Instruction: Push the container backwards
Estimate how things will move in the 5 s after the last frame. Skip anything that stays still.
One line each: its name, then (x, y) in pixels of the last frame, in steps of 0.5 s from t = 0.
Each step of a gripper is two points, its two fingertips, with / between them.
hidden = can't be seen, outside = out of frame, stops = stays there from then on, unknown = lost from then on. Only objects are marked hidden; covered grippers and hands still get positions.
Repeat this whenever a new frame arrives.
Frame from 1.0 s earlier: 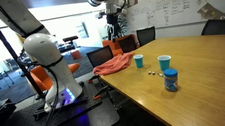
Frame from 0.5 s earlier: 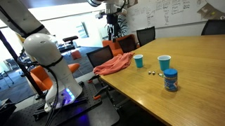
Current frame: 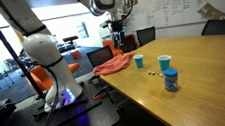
peanut butter jar with blue lid: (171, 80) (171, 80) (171, 80) (171, 80) (171, 80) (171, 79) (174, 78) (178, 77) (183, 75) (188, 72) (193, 70)
gripper: (121, 49)/(116, 48) (133, 66)/(129, 64) (141, 74)/(141, 74) (144, 76)/(144, 76) (156, 84)/(156, 84) (163, 86)/(163, 86) (166, 86)/(166, 86) (171, 84)/(171, 84) (175, 82)/(175, 82) (181, 79)/(181, 79) (188, 78)/(188, 78)

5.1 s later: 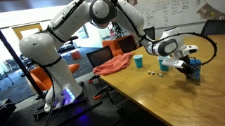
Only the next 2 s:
gripper: (189, 78)/(189, 78) (193, 78)/(193, 78) (192, 74)/(192, 74) (188, 65)/(188, 65) (175, 57)/(175, 57)

